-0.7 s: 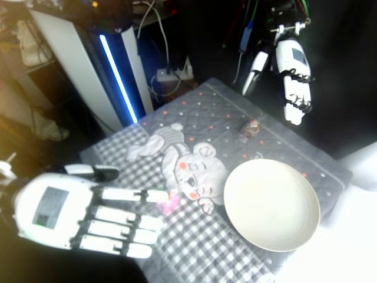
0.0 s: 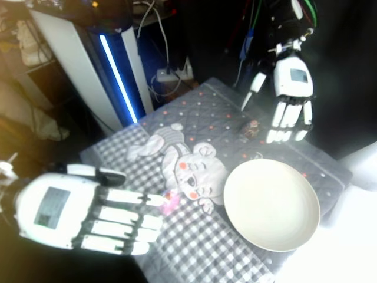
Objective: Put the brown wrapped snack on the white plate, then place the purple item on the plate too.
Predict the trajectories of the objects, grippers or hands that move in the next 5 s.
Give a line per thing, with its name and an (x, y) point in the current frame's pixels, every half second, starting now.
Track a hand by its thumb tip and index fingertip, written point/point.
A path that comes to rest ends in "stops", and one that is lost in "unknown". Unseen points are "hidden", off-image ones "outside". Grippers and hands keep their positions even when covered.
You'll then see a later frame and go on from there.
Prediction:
brown wrapped snack: (252, 129) (254, 128) (257, 127) (266, 137) (261, 174) (255, 193) (255, 193) (255, 193) (255, 193) (255, 193) hidden
left robot hand: (125, 178)/(167, 201) (125, 181)/(166, 202) (125, 184)/(165, 202) (127, 185)/(167, 202) (132, 177)/(174, 192) (157, 150)/(204, 154) (170, 159)/(216, 157) (168, 189)/(209, 190) (170, 196)/(199, 196) (166, 200)/(184, 199) (222, 193)/(242, 189)
right robot hand: (242, 110)/(269, 142) (246, 115)/(269, 141) (250, 121)/(269, 139) (255, 135)/(280, 151) (258, 146)/(297, 176) (248, 119)/(290, 150) (239, 98)/(277, 124) (236, 95)/(272, 122) (237, 96)/(269, 122) (237, 96)/(267, 121) (235, 98)/(265, 125)

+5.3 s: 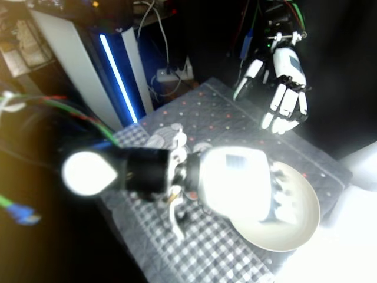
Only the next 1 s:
left robot hand: (264, 185)/(284, 179) (268, 180)/(328, 173) (184, 150)/(250, 137)
right robot hand: (234, 100)/(264, 127) (235, 98)/(263, 125) (237, 84)/(274, 104)

